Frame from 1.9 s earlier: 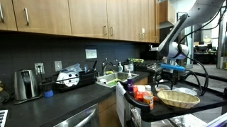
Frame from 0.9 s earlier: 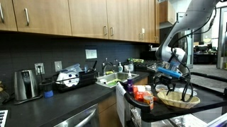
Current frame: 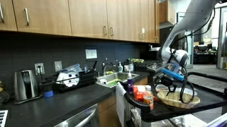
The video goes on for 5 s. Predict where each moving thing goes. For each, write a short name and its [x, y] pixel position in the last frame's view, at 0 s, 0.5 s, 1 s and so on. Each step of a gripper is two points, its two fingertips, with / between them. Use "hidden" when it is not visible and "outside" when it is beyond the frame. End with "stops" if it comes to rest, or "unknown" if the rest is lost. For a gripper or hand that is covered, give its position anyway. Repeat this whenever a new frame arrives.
gripper: [166, 96]/[155, 89] [166, 93]/[155, 87] [173, 88]/[161, 83] [186, 82]/[172, 78] [183, 83]/[170, 78] [179, 91]/[166, 87] [176, 92]/[164, 88] [175, 92]/[163, 88] [171, 92]/[163, 89] [169, 93]/[163, 91] [166, 94]/[165, 94]

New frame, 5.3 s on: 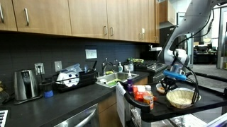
gripper: [165, 94]/[165, 94] [165, 94]/[164, 93] [163, 90]/[162, 90] [155, 84]/[155, 84] [152, 84]/[151, 83] [152, 86]/[152, 85] [153, 87]/[153, 87] [156, 87]/[155, 87] [158, 87]/[158, 87] [161, 89]/[160, 88] [162, 89]/[162, 89]

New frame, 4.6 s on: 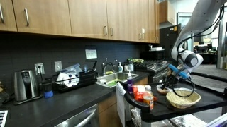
gripper: [161, 89]/[161, 89] [162, 89]/[162, 89] [161, 89]/[161, 88] [161, 89]/[160, 89] [161, 89]/[160, 89] [161, 89]/[160, 89] [161, 89]/[160, 89] [160, 88]/[159, 87] [160, 86]/[159, 86] stops

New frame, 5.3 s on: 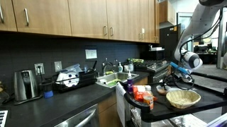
gripper: [161, 86]/[160, 86] [160, 86]/[159, 86] [161, 88]/[161, 88] [163, 90]/[162, 89] [165, 91]/[164, 90] [165, 91]/[165, 91] [167, 92]/[167, 91] [166, 91]/[165, 91] [163, 89]/[163, 88] [165, 88]/[164, 88] [166, 88]/[165, 88]

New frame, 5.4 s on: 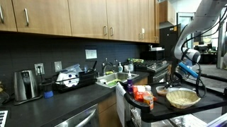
gripper: [166, 88]/[166, 88] [166, 88]/[165, 88] [166, 89]/[165, 88] [165, 89]/[165, 88] [165, 89]/[165, 88] [166, 89]/[164, 88] [169, 91]/[162, 85] [172, 92]/[162, 83] [168, 89]/[157, 81] [160, 83]/[150, 77] [158, 76]/[148, 73]

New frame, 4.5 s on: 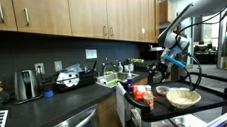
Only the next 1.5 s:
gripper: [160, 83]/[149, 77] [158, 75]/[148, 72] [164, 69]/[154, 70] [177, 68]/[166, 71]

